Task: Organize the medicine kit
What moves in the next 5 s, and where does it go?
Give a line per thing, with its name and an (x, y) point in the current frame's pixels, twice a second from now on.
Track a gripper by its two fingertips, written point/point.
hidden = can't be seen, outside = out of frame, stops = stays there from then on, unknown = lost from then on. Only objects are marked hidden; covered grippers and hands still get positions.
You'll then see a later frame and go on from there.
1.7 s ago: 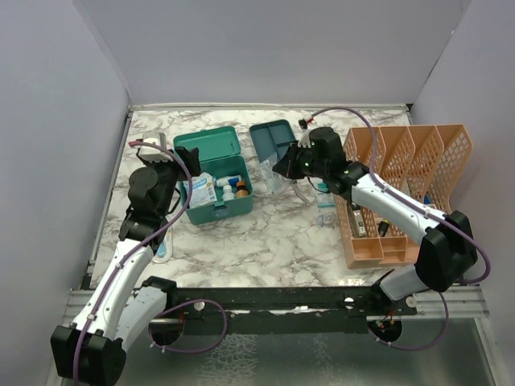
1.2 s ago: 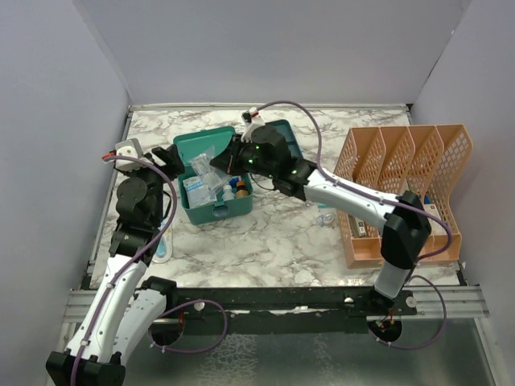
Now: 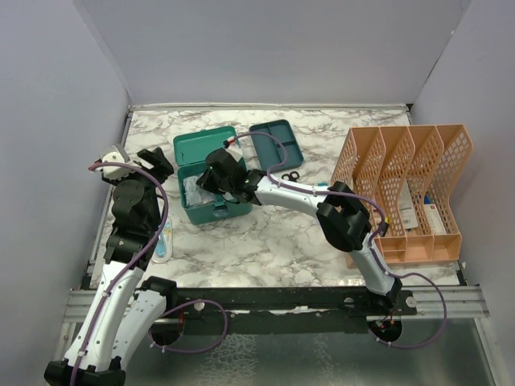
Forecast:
teal medicine box with lid: (214, 177) (214, 177) (214, 177) (214, 177) (214, 177) (214, 177) (214, 177) (214, 177) (211, 178) (204, 181) (204, 181)
clear plastic bag: (199, 190) (199, 191) (199, 191) (199, 191) (199, 191) (199, 191) (199, 191) (199, 191) (196, 193) (190, 195) (189, 195)
dark teal divided tray: (276, 146) (276, 146) (276, 146) (276, 146) (276, 146) (276, 146) (275, 146) (269, 148) (259, 157) (254, 175) (258, 180)
robot's left gripper: (136, 160)/(158, 148) (139, 157)/(161, 145) (141, 157)/(163, 146) (141, 155)/(164, 144) (157, 148)/(182, 145) (163, 145)/(188, 144) (169, 146)/(193, 145) stops
robot's right gripper: (198, 183)/(200, 184) (199, 176)/(208, 177) (187, 185)/(195, 184) (183, 184)/(194, 183) (228, 154)/(242, 152) (269, 161)/(283, 159) (271, 157)/(283, 156) (269, 166)/(272, 165) (260, 175)/(263, 174) (260, 194)/(263, 193) (264, 201)/(273, 199)

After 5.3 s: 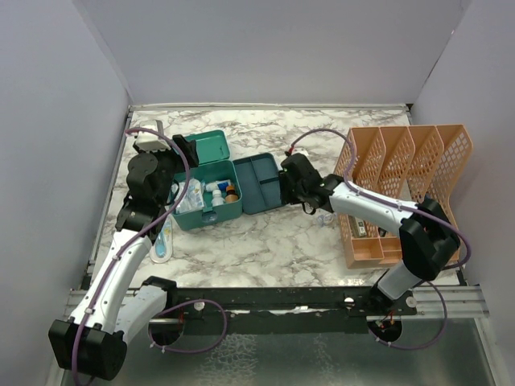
robot's right gripper: (282, 196)/(293, 194) (313, 208)/(326, 208) (315, 213)/(324, 213) (319, 220)/(320, 220) (315, 212)/(316, 212) (292, 191)/(292, 191) (304, 199)/(317, 200) (322, 214)/(328, 215) (319, 210)/(320, 210) (275, 169)/(276, 169) (258, 160)/(259, 159)

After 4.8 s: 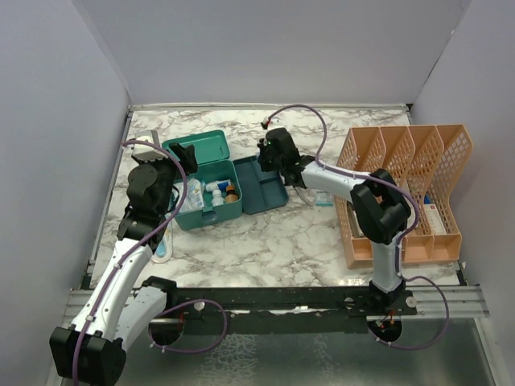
small teal and white packet: (324, 195) (324, 195) (324, 195) (324, 195) (324, 195) (323, 195) (311, 195) (308, 194) (308, 191) (302, 183) (281, 184)
robot's right gripper: (260, 159)/(261, 159) (261, 163)/(262, 163) (258, 162)/(265, 161) (278, 163)/(284, 162) (316, 183)/(325, 183) (320, 191)/(328, 192) (304, 190)/(312, 190) (304, 190)/(314, 190) (307, 190)/(310, 190) (307, 184)/(308, 184) (283, 185)/(284, 185)

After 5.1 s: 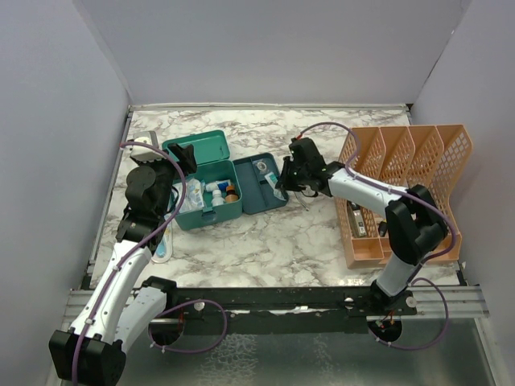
robot's left gripper: (168, 149)/(191, 144) (169, 149)/(191, 145) (169, 149)/(191, 145) (169, 149)/(191, 145) (169, 149)/(191, 145) (168, 149)/(191, 144) (158, 150)/(180, 144) (153, 155)/(175, 146) stops
robot's right gripper: (278, 186)/(280, 186) (272, 190)/(274, 190) (269, 188)/(278, 188) (270, 189)/(275, 189) (270, 188)/(278, 187) (289, 184)/(297, 184) (298, 198)/(307, 197) (298, 195)/(307, 194) (294, 192)/(299, 191) (295, 195)/(300, 194) (298, 196)/(300, 196)

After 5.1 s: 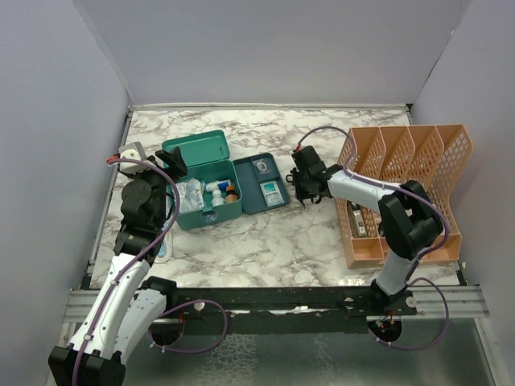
teal medicine box with lid: (204, 181) (204, 181) (204, 181) (204, 181) (204, 181) (204, 181) (204, 181) (204, 181) (204, 181) (210, 180) (219, 179)
clear plastic bag: (189, 195) (189, 195) (189, 195) (189, 195) (189, 195) (189, 195) (189, 195) (189, 195) (189, 195) (195, 194) (205, 191)
dark teal divided tray: (261, 183) (261, 183) (261, 183) (261, 183) (261, 183) (261, 183) (261, 183) (263, 184) (270, 184) (276, 183) (280, 183)
black-handled scissors: (297, 187) (295, 183) (257, 171) (254, 177) (251, 183) (249, 187) (249, 187) (251, 188) (258, 188) (265, 185) (269, 181)
robot's left gripper: (153, 154)/(177, 147) (153, 154)/(177, 147) (153, 154)/(176, 146) (153, 153)/(176, 146) (153, 153)/(176, 146) (154, 154)/(178, 147) (154, 154)/(178, 147) (158, 158)/(182, 151) (151, 184)/(172, 175) (170, 190)/(174, 189) (188, 182)/(189, 182)
robot's right gripper: (299, 195)/(301, 195) (296, 190)/(298, 190) (258, 180)/(260, 180) (249, 191)/(251, 190) (248, 189)/(254, 189) (262, 186)/(267, 185) (260, 188)/(264, 187) (262, 189)/(263, 189) (274, 191)/(275, 191) (279, 186)/(280, 186) (285, 184)/(286, 184)

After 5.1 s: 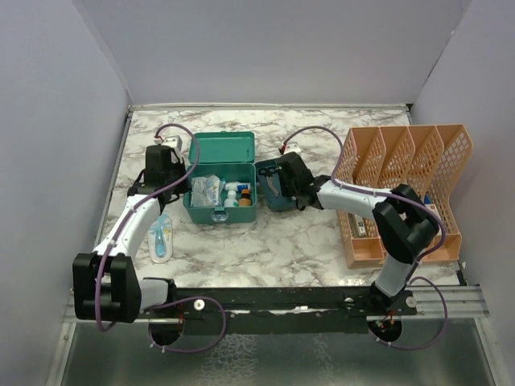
dark teal divided tray: (281, 183) (283, 186) (283, 185) (286, 174) (290, 158) (269, 135) (239, 160) (217, 181) (219, 183) stops
small clear tape roll: hidden hidden hidden hidden hidden (269, 115) (231, 144) (202, 169) (204, 171) stops
small teal and white packet: hidden (295, 197) (295, 194) (298, 186) hidden hidden hidden (236, 171) stops
black-handled scissors: (270, 180) (269, 181) (268, 179) (274, 167) (282, 152) (255, 133) (236, 167) (223, 194) (225, 195) stops
robot's left gripper: (188, 182)/(190, 182) (185, 182)/(197, 181) (182, 179)/(198, 177) (176, 169)/(195, 167) (168, 161)/(192, 157) (162, 149)/(187, 145) (142, 146)/(169, 139) (143, 152)/(171, 143) (153, 163)/(179, 154) (156, 169)/(182, 160) (161, 176)/(186, 168)
robot's right gripper: (285, 185)/(286, 185) (284, 189)/(287, 189) (281, 185)/(283, 185) (285, 184)/(286, 183) (295, 160)/(296, 159) (271, 137)/(272, 137) (230, 166)/(230, 165) (219, 183)/(219, 182) (220, 183)/(220, 182) (221, 185)/(221, 184) (222, 187)/(222, 185)

